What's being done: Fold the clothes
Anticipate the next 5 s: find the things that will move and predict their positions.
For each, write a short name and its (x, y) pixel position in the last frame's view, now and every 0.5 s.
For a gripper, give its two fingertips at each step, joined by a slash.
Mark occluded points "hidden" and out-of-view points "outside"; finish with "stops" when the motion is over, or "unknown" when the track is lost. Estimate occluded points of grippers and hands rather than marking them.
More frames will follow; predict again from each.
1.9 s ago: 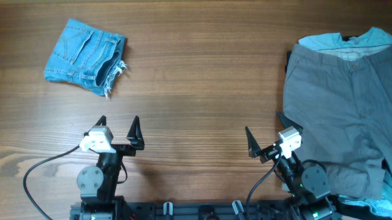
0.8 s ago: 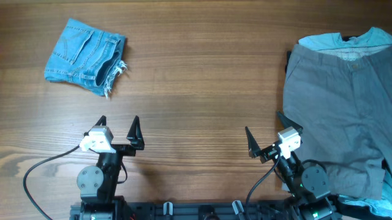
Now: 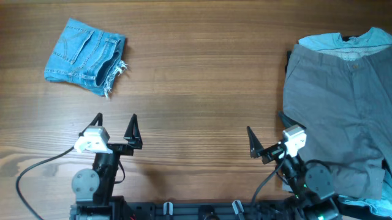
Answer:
gray shorts: (340, 119) (340, 119) (340, 119) (340, 119) (341, 119) (344, 117) (345, 116) (341, 118) (339, 120) (340, 120) (314, 98)
robot's left gripper: (102, 113)/(133, 114) (93, 96)/(126, 90) (99, 81)/(131, 73) (100, 82)/(132, 73) (100, 82)/(132, 73) (100, 82)/(132, 73) (100, 82)/(132, 73) (100, 81)/(132, 72) (100, 81)/(132, 72) (100, 81)/(132, 73) (72, 76)/(106, 64)
robot's right gripper: (245, 131)/(276, 116) (243, 115)/(275, 104) (251, 76)/(279, 77) (280, 73)/(296, 79) (284, 87)/(296, 91) (307, 84)/(309, 86) (313, 79)/(313, 79) (278, 74)/(300, 79) (282, 85)/(292, 86) (298, 83)/(298, 84) (261, 50)/(261, 50)

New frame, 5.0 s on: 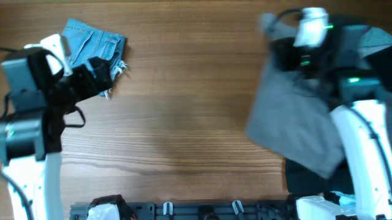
gray shorts: (314, 98) (257, 119) (257, 119) (257, 119) (255, 118) (254, 117) (243, 111) (208, 97) (178, 91) stops
folded blue denim shorts: (86, 57) (86, 57) (86, 57) (86, 57) (86, 57) (86, 57) (86, 57) (83, 56) (74, 55) stops
robot's left gripper: (72, 76)/(106, 64) (52, 75)/(89, 61) (157, 57)/(184, 63) (211, 81)/(214, 83) (160, 68)/(160, 68) (171, 70)/(191, 73) (213, 86)/(216, 87) (140, 68)/(148, 67) (118, 81)/(128, 77) (138, 76)/(158, 72) (138, 78)/(158, 74)
robot's right gripper: (261, 50)/(261, 50) (159, 119)/(181, 102) (263, 53)/(289, 60) (263, 63)/(288, 71) (260, 69)/(285, 77) (258, 74)/(282, 82) (258, 74)/(283, 83) (259, 74)/(285, 83) (256, 74)/(274, 80) (257, 62)/(274, 68) (260, 60)/(260, 60)

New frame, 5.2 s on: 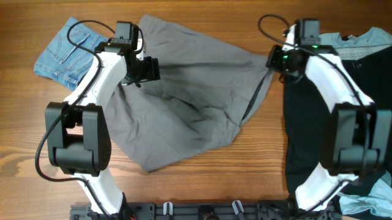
gray shorts: (178, 91) (181, 91) (181, 91) (181, 91) (179, 90) (175, 88) (174, 85) (177, 80) (181, 76) (182, 72) (180, 70)
robot's left gripper: (138, 78)/(158, 75) (136, 79)/(159, 75) (137, 81)/(159, 78) (137, 81)/(158, 79) (182, 77)/(184, 77) (159, 72)/(159, 72) (148, 73)/(157, 70) (138, 55)/(153, 52) (136, 63)/(153, 60) (134, 70)/(155, 66) (133, 75)/(154, 71)
robot's right gripper: (271, 62)/(271, 62) (277, 65)/(284, 67) (245, 103)/(253, 105) (259, 103)/(261, 104) (261, 99)/(261, 99) (250, 105)/(253, 106) (228, 107)/(230, 106) (211, 121)/(228, 112) (246, 82)/(246, 82) (246, 95)/(264, 97) (225, 90)/(225, 90)

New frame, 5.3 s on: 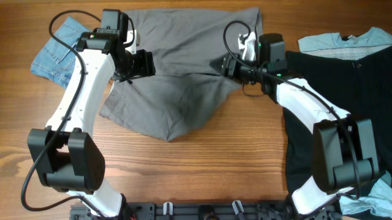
robot's right gripper: (211, 67)/(220, 71) (230, 118)/(247, 127) (221, 82)/(221, 82) (212, 81)/(225, 89) (208, 96)/(208, 96) (174, 72)/(189, 75) (217, 85)/(230, 91) (211, 111)/(211, 111) (175, 78)/(196, 81) (226, 97)/(245, 103) (231, 107)/(244, 118)

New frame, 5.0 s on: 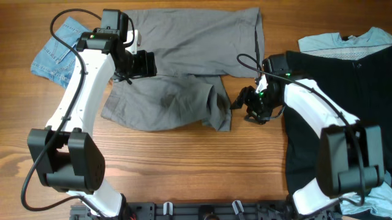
robot's right gripper: (231, 107)/(244, 118) (219, 112)/(231, 123) (225, 114)/(226, 114) (263, 66)/(274, 75) (228, 93)/(236, 98) (230, 89)/(241, 99) (222, 97)/(222, 97) (183, 77)/(196, 78) (214, 101)/(226, 107) (204, 110)/(221, 122) (211, 119)/(211, 119)

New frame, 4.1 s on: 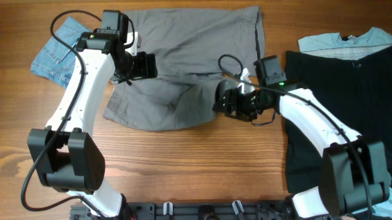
gray shorts: (181, 67) (181, 66) (181, 64) (182, 63) (183, 63) (182, 63) (180, 62) (180, 62) (182, 64) (186, 66) (190, 67)
robot's right gripper: (212, 109)/(225, 115) (205, 111)/(219, 122) (207, 115)/(207, 115) (176, 72)/(179, 73) (183, 78)/(200, 82) (198, 103)/(204, 106) (188, 105)/(191, 107) (185, 91)/(193, 94) (208, 105)/(208, 105) (252, 97)/(284, 97) (241, 103)/(263, 111)

